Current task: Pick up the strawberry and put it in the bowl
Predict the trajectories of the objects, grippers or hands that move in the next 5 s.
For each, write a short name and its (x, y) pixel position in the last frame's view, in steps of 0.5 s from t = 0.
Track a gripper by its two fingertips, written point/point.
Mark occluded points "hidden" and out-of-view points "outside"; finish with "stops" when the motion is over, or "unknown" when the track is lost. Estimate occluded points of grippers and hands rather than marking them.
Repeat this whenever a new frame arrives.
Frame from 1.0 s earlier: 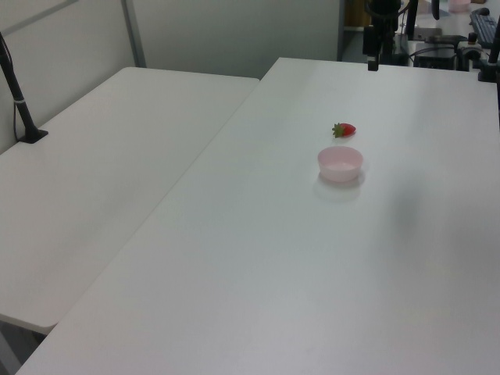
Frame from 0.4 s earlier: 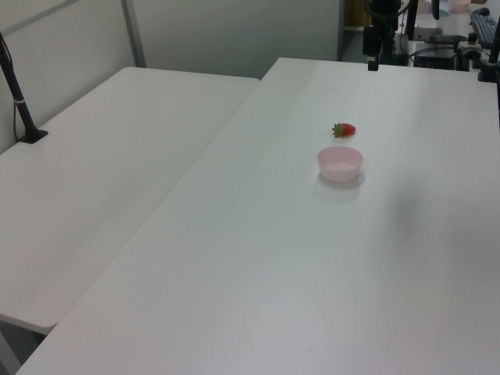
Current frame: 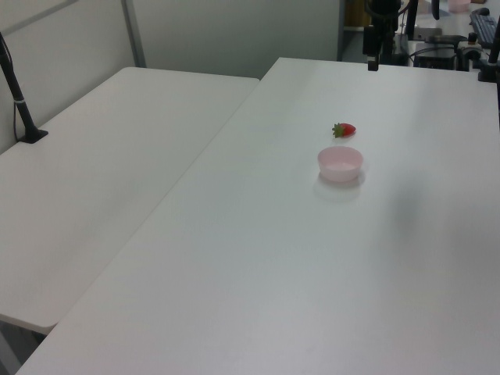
red strawberry: (345, 130) (345, 130) (345, 130) (345, 130) (345, 130) (345, 130) (344, 129) (344, 126) (337, 120) (338, 146) (342, 170)
gripper: (387, 54)/(373, 70) (387, 54)/(373, 70) (387, 54)/(373, 69) (384, 57)/(372, 73) (366, 60)/(358, 75) (355, 85)/(358, 100) (342, 115)/(346, 130) (340, 126)/(343, 134) (335, 119)/(336, 127) (337, 144)/(336, 153) (346, 131)/(343, 149)

